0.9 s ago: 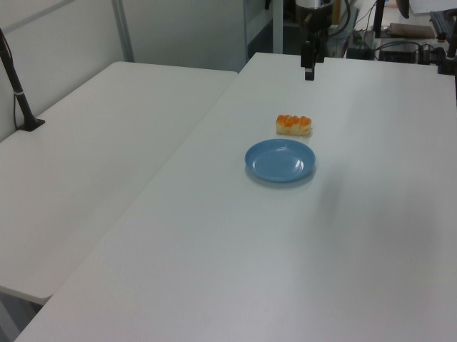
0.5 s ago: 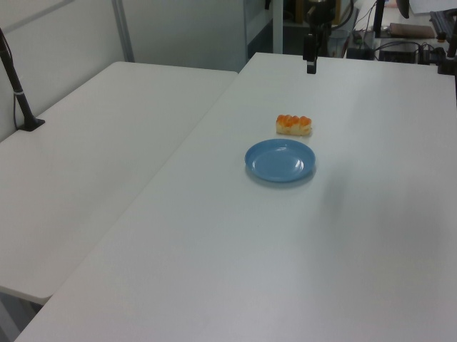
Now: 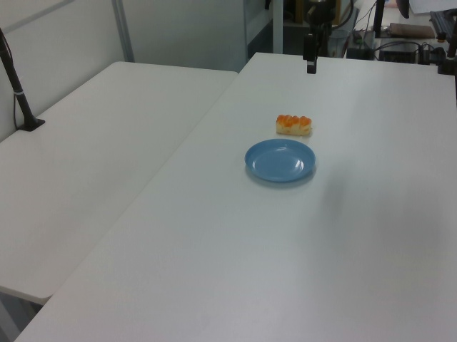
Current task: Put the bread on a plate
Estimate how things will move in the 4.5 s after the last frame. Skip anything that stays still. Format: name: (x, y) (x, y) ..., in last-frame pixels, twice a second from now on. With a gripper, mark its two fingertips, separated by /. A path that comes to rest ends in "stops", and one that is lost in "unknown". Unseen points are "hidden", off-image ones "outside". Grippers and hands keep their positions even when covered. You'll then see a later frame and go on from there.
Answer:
orange-topped bread: (294, 125) (294, 125) (294, 125) (294, 125) (294, 125) (288, 122) (280, 134) (277, 156) stops
gripper: (322, 57)/(312, 73) (323, 55)/(314, 70) (317, 77)/(307, 92) (304, 113)/(295, 128) (301, 118)/(294, 130) (294, 114)/(289, 121) (282, 140)/(278, 148) (282, 147)/(275, 159) (294, 105)/(283, 123) (333, 47)/(321, 62)

